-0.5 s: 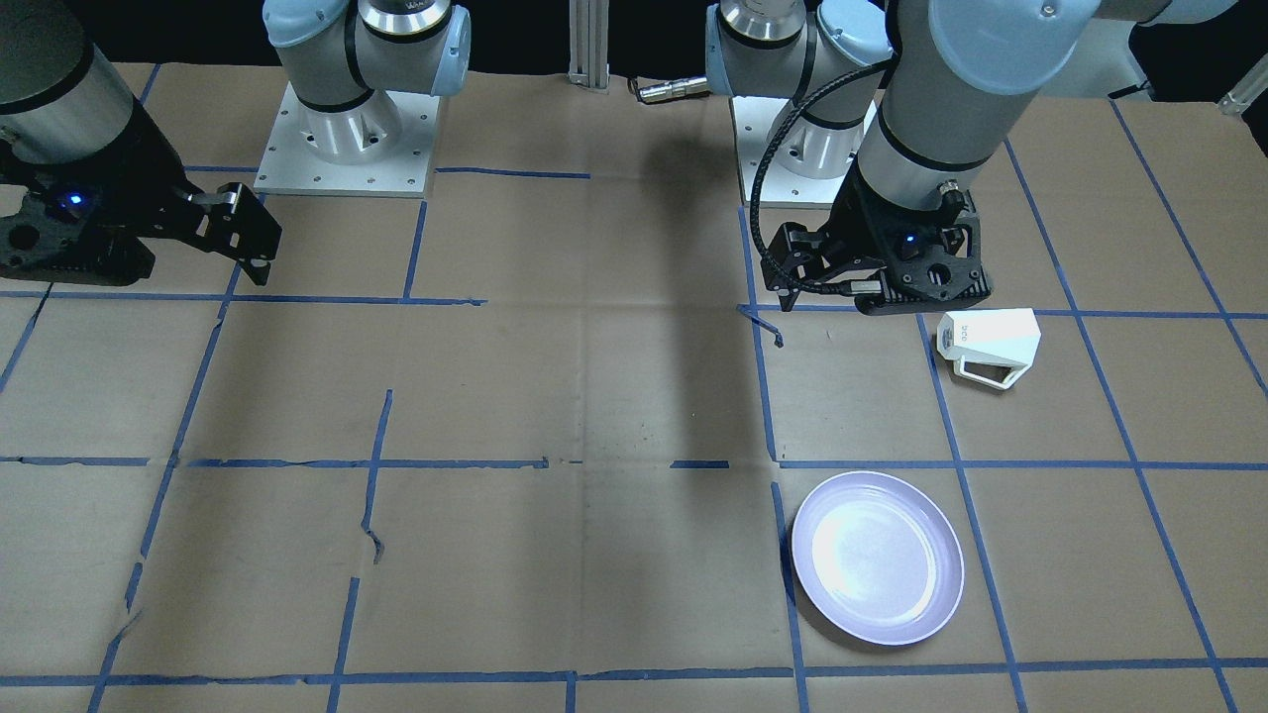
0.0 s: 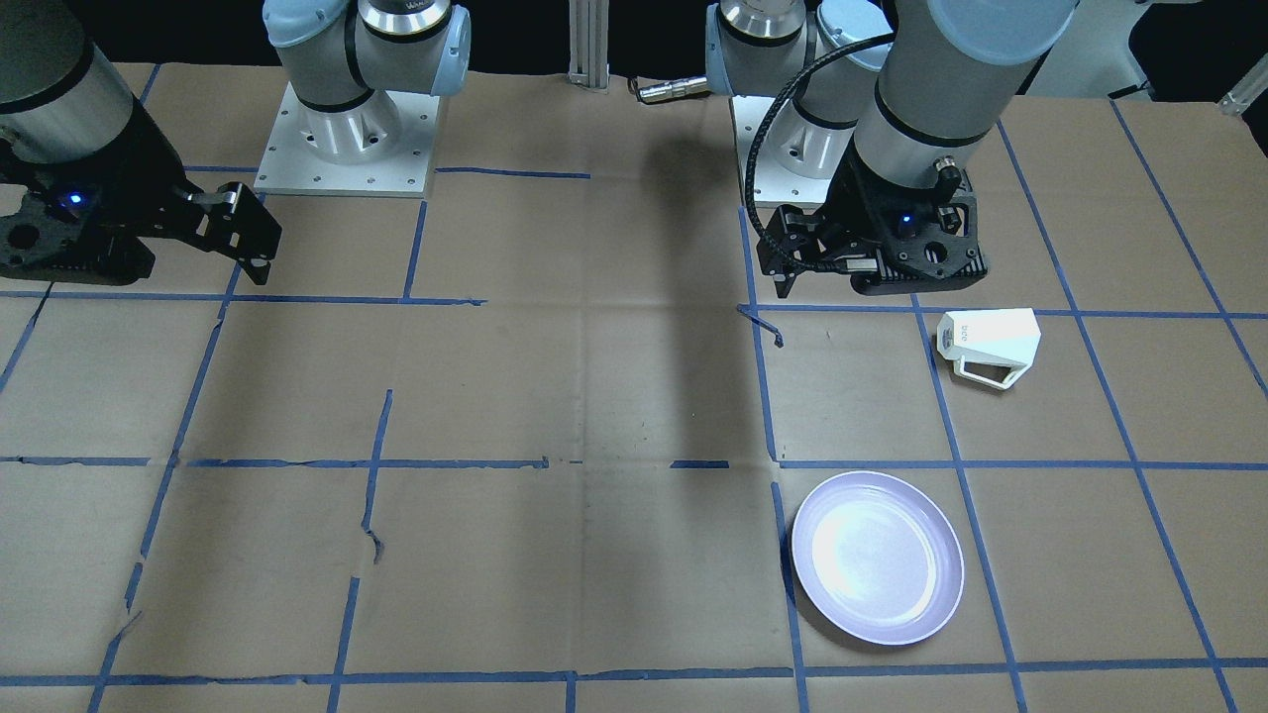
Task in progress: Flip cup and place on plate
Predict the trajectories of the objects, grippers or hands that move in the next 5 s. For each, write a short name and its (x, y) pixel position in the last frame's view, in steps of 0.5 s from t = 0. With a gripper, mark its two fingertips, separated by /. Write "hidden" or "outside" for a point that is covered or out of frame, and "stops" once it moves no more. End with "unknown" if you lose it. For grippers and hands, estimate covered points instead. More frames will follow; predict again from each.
robot's left gripper: (875, 284)/(784, 291) (901, 278)/(809, 283) (1038, 295)/(948, 296) (1208, 274)/(1125, 264) (1246, 235)/(1174, 216) (1193, 254)/(1140, 222) (1114, 305)/(1095, 265) (1042, 335)/(1048, 293) (1009, 338)/(1029, 298) (1000, 331)/(1012, 307) (1015, 312)/(1016, 310)

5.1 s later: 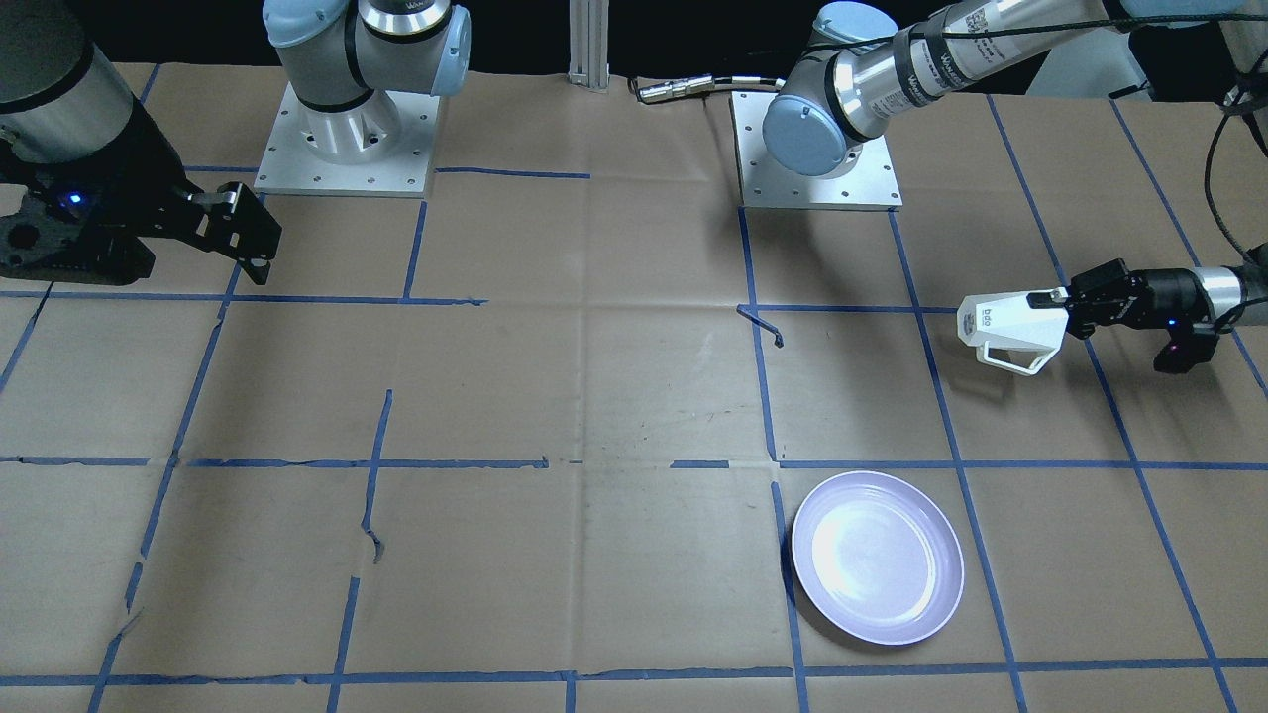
white faceted cup with handle: (1012, 325) (1019, 336) (1025, 347) (1023, 367) (981, 430) (939, 493) (916, 517) (901, 524) (889, 528) stops
robot's left gripper: (1029, 299)/(1030, 298) (1096, 231)/(1097, 229) (1087, 255)/(1088, 253) (1015, 355)/(1014, 354) (943, 435)/(940, 435) (909, 471)/(906, 471) (867, 512)/(864, 512) (855, 512)/(852, 512) (882, 512)/(832, 507) (918, 454)/(833, 450) (908, 310)/(819, 310)

